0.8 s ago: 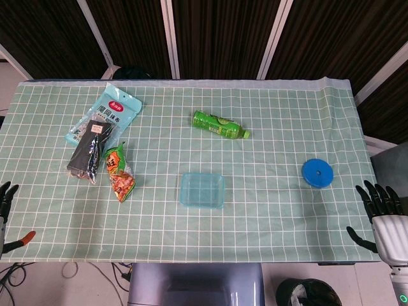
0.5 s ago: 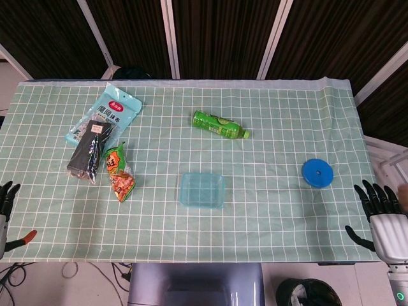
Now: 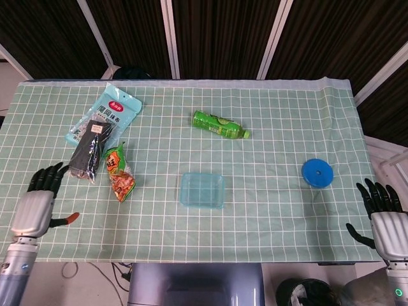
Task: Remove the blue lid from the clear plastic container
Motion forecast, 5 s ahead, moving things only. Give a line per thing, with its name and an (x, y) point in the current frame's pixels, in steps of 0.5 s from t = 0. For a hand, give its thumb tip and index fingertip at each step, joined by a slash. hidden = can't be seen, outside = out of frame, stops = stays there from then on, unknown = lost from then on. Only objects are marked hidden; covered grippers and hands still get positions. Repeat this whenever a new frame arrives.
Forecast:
translucent blue lid: (202, 190) (202, 190) (202, 190) (202, 190) (207, 187) (213, 186) (217, 189) (217, 198) (219, 204) stops
clear plastic container: (202, 191) (202, 191) (202, 191) (202, 191) (207, 188) (213, 187) (217, 190) (217, 199) (219, 205) stops
left robot hand: (78, 214)/(68, 166) (135, 202)/(138, 155) (167, 207)/(175, 162) (186, 210)/(196, 167) (199, 207)/(209, 166) (204, 204)/(219, 166) (205, 205)/(226, 171) (203, 212)/(229, 179) (208, 217)/(233, 185) stops
right robot hand: (347, 224)/(357, 183) (347, 223)/(358, 182) (348, 222)/(360, 181) (348, 221)/(361, 181) (347, 222)/(360, 182) (339, 221)/(351, 180) (308, 222)/(315, 180) (251, 228)/(249, 186) (231, 231)/(228, 191) (229, 230)/(228, 189) (228, 229)/(229, 187)

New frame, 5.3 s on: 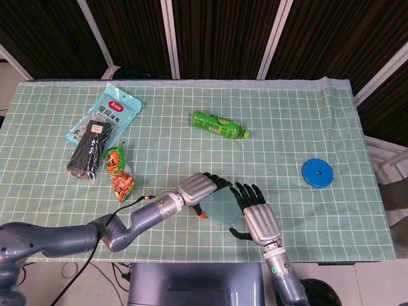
translucent blue lid: (219, 203) (217, 203) (219, 204) (219, 204) (221, 206) (224, 206) (226, 202) (225, 201) (224, 199) (236, 188) (253, 174)
clear plastic container: (219, 205) (217, 205) (219, 205) (219, 205) (221, 207) (221, 209) (218, 208) (214, 208) (207, 217) stops
left robot hand: (207, 217)/(232, 185) (206, 218)/(231, 185) (207, 219)/(232, 187) (206, 219)/(233, 188) (210, 222)/(234, 189) (209, 224)/(234, 190) (206, 219)/(233, 184) (201, 215)/(225, 178) (188, 206)/(210, 167) (169, 199)/(188, 157) (143, 197)/(155, 151)
right robot hand: (230, 229)/(230, 187) (230, 228)/(232, 186) (229, 228)/(234, 186) (225, 226)/(233, 182) (227, 226)/(232, 183) (231, 220)/(235, 189) (236, 215)/(238, 209) (234, 217)/(239, 214) (230, 213)/(236, 210) (242, 196)/(249, 182) (270, 184)/(281, 147)

